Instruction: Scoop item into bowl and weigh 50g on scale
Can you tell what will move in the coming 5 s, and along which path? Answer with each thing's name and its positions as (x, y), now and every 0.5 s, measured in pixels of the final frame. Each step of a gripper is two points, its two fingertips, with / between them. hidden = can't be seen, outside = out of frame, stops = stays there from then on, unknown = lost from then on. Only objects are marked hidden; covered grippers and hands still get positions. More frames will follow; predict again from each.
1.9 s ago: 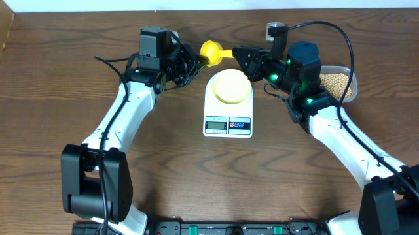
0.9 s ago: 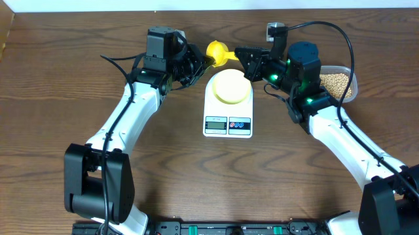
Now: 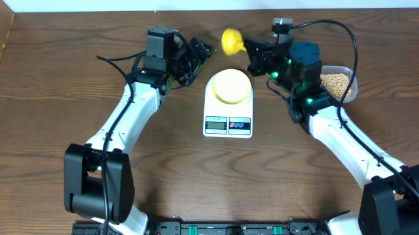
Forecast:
yellow measuring scoop: (236, 42) (256, 26) (257, 26) (260, 27) (261, 32) stops
robot's left gripper: (200, 66)/(213, 48) (199, 66)/(213, 48) (199, 66)/(213, 48) (199, 66)/(213, 48) (199, 66)/(213, 48) (200, 66)/(213, 47) (196, 79)/(210, 60) (193, 76)/(213, 66) (184, 78)/(208, 80) (194, 86)/(220, 93) (196, 89)/(221, 98)
robot's right gripper: (248, 39)/(248, 39) (264, 27)/(264, 27) (266, 27)/(266, 27) (268, 26)/(268, 26) (267, 33)/(267, 33) stops

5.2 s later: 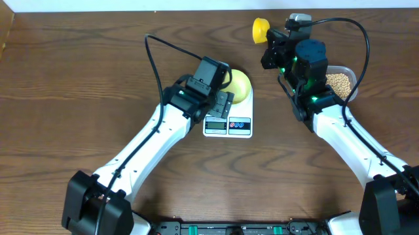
robot's left gripper: (201, 92)/(226, 101) (203, 98)/(227, 108) (210, 101)/(232, 113) (209, 100)/(231, 113) (209, 99)/(231, 113) (212, 103)/(234, 116) (209, 108)/(231, 120) (208, 105)/(231, 117) (209, 107)/(231, 120) stops

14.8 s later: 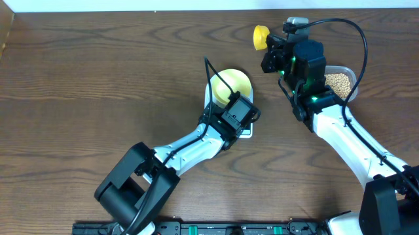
robot's left gripper: (211, 110)/(232, 123) (211, 110)/(232, 124) (213, 104)/(234, 118) (203, 107)/(227, 122) (186, 101)/(212, 113) (186, 101)/(211, 112) (186, 101)/(211, 112) (186, 101)/(211, 112) (186, 101)/(211, 112) (183, 106)/(206, 124) (172, 107)/(193, 129)

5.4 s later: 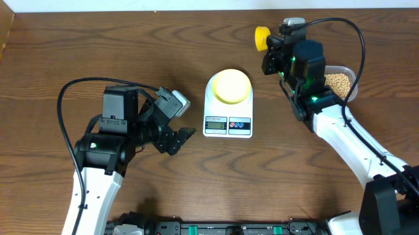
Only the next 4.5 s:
yellow measuring scoop: (265, 40) (265, 42) (268, 43) (288, 37) (311, 44) (331, 52) (337, 58) (341, 64) (337, 72) (342, 72)
robot's right gripper: (270, 39)/(270, 39) (268, 39)/(268, 39) (273, 44)/(273, 44) (297, 28)/(297, 28) (341, 24)/(341, 24) (334, 39)/(334, 39) (336, 40)/(336, 40) (347, 48)/(347, 48) (340, 57)/(340, 57) (345, 57)/(345, 57)

